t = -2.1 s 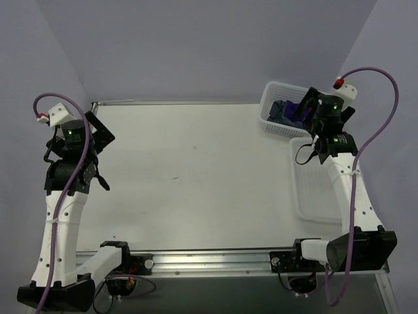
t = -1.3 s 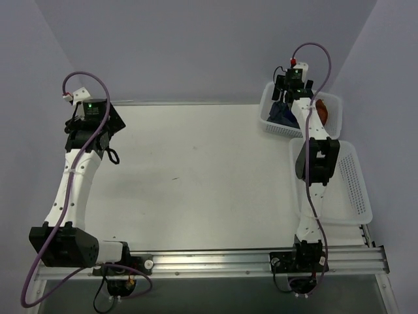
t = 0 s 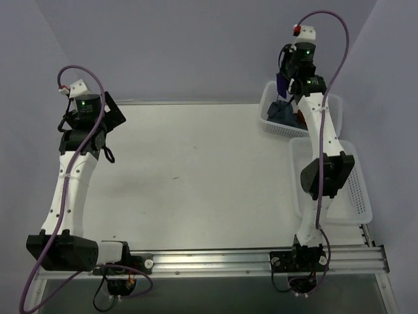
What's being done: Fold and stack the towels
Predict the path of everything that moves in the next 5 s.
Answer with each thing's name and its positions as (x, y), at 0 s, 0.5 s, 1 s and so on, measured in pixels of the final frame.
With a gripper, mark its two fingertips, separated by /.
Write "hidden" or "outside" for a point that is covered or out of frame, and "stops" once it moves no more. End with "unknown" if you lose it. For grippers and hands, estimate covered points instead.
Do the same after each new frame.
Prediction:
purple towel: (286, 85) (213, 122) (217, 156) (217, 164) (217, 164) (217, 164) (217, 164) (211, 164) (201, 166) (196, 168) (189, 179)
left gripper: (106, 93)/(77, 110) (90, 104)/(63, 124) (157, 141)/(130, 150) (188, 148)/(169, 151) (203, 150)/(195, 149) (200, 151)/(197, 151) (200, 153)/(198, 153) (195, 155)/(193, 157) (184, 157)/(183, 159) (178, 157)/(176, 159) (162, 156)/(160, 158)
right gripper: (284, 73)/(287, 74) (231, 113)/(247, 114) (238, 160)/(263, 162) (240, 172)/(263, 175) (240, 173)/(257, 177) (239, 177)/(249, 180) (236, 180)/(242, 182) (229, 183)/(233, 185) (222, 185)/(225, 187) (224, 180)/(226, 181) (221, 178)/(223, 180)

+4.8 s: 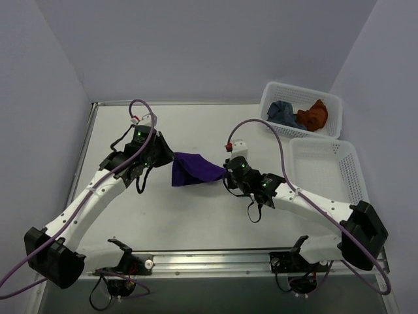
purple towel: (195, 169) (183, 189) (185, 186) (199, 166) (207, 157) (208, 160) (208, 163) (208, 164) (208, 164) (209, 165) (211, 167)
left gripper: (175, 155)/(173, 158) (148, 156)/(146, 159) (155, 151)/(153, 153) (168, 139)/(166, 141) (174, 136)/(170, 139) (173, 139)/(160, 144) (171, 142)/(151, 149) (174, 146)/(157, 150) (176, 150)/(168, 151) (179, 154)/(176, 154) (183, 156)/(181, 157)
right gripper: (225, 172)/(227, 174) (216, 186)/(219, 188) (224, 164)/(226, 165) (230, 143)/(233, 144) (234, 141)/(239, 141) (234, 161)/(244, 156) (234, 181)/(250, 172) (236, 175)/(251, 170) (238, 166)/(248, 166) (238, 166)/(242, 166) (235, 163)/(238, 163)

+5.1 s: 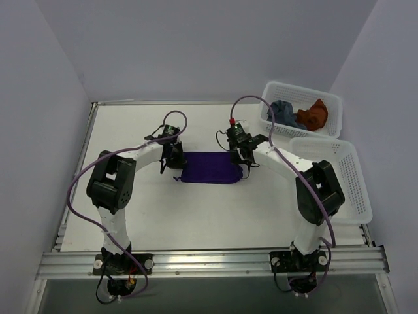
purple towel: (211, 167) (206, 168) (201, 168) (200, 168) (199, 167) (200, 171) (200, 176) (195, 187) (196, 187) (211, 183) (249, 169)
left gripper: (184, 156)/(182, 157) (185, 158)/(182, 158) (185, 159)/(182, 160) (176, 149)/(165, 153) (162, 135)/(139, 144) (157, 142)/(134, 151) (152, 147)/(128, 158) (154, 150)/(129, 160) (156, 149)/(131, 159) (157, 149)/(133, 158) (160, 147)/(136, 156)
right gripper: (234, 162)/(237, 162) (213, 162)/(216, 162) (193, 162)/(197, 162) (186, 162)/(200, 160) (179, 158)/(205, 154) (191, 162)/(217, 160) (203, 171)/(228, 170) (207, 188)/(222, 187) (207, 188)/(212, 188) (218, 183)/(221, 183) (248, 161)/(251, 160)

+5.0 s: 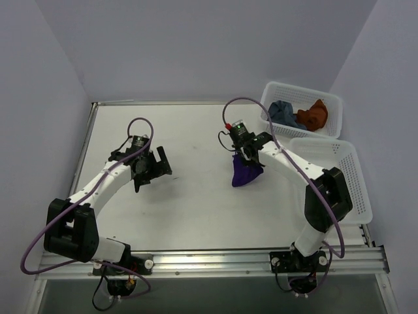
purple towel: (246, 170) (287, 158) (298, 158) (307, 166) (311, 172) stops
blue-grey towel: (284, 114) (284, 114) (284, 114) (284, 114) (284, 114) (284, 114) (284, 114) (284, 114) (283, 96) (219, 105) (210, 183)
left gripper: (160, 147)/(136, 156) (161, 145)/(137, 154) (162, 139)/(139, 147) (164, 135)/(141, 143) (165, 133)/(142, 140) (163, 129)/(140, 137) (162, 126)/(138, 134) (164, 129)/(141, 137) (160, 123)/(135, 132) (145, 137)/(119, 149) (146, 153)/(120, 164)
right gripper: (246, 162)/(249, 161) (284, 149)/(287, 149) (299, 155)/(303, 155) (309, 161)/(312, 162) (306, 155)/(314, 155) (292, 133)/(310, 134) (279, 112)/(305, 113) (286, 111)/(292, 111) (285, 81)/(288, 82) (227, 91)/(231, 92) (227, 158)/(255, 153)

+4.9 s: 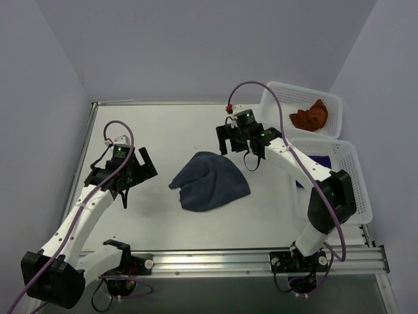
blue-grey towel: (209, 183) (212, 185) (212, 185) (212, 185) (212, 185) (212, 184) (216, 193) (216, 191) (212, 178) (209, 174) (208, 172)
left gripper: (142, 148)/(116, 160) (162, 170)/(137, 178) (199, 192)/(175, 193) (200, 200)/(185, 201) (200, 209)/(194, 209) (195, 206)/(192, 206) (187, 195)/(185, 196) (181, 175)/(179, 178) (176, 159)/(174, 161) (174, 165)/(172, 167) (172, 166)/(167, 169)
right gripper: (224, 154)/(252, 147) (238, 176)/(267, 176) (243, 186)/(268, 188) (246, 190)/(263, 191) (249, 193)/(258, 195) (248, 192)/(251, 194) (257, 178)/(259, 180) (256, 161)/(259, 163) (246, 152)/(248, 154) (244, 159)/(247, 161) (243, 167)/(248, 168)

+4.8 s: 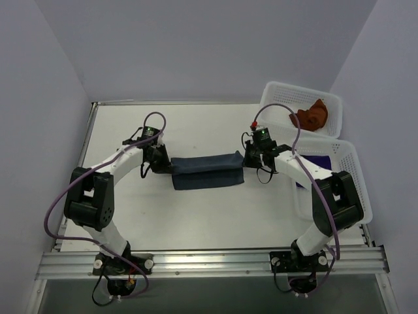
left gripper: (172, 168)/(170, 170) (172, 161)/(159, 166) (171, 153)/(151, 160) (172, 155)/(158, 160) (178, 167)/(174, 168) (185, 167)/(183, 168) (189, 166)/(186, 167) (187, 165)/(182, 166) (175, 157)/(162, 162) (163, 149)/(142, 158) (158, 149)/(135, 157)
right gripper: (244, 164)/(246, 165) (242, 174)/(252, 175) (240, 177)/(256, 178) (240, 173)/(253, 174) (244, 172)/(248, 172) (240, 168)/(243, 168) (214, 165)/(217, 165) (195, 168)/(201, 167) (193, 165)/(208, 163) (191, 163)/(214, 159) (197, 166)/(222, 163)

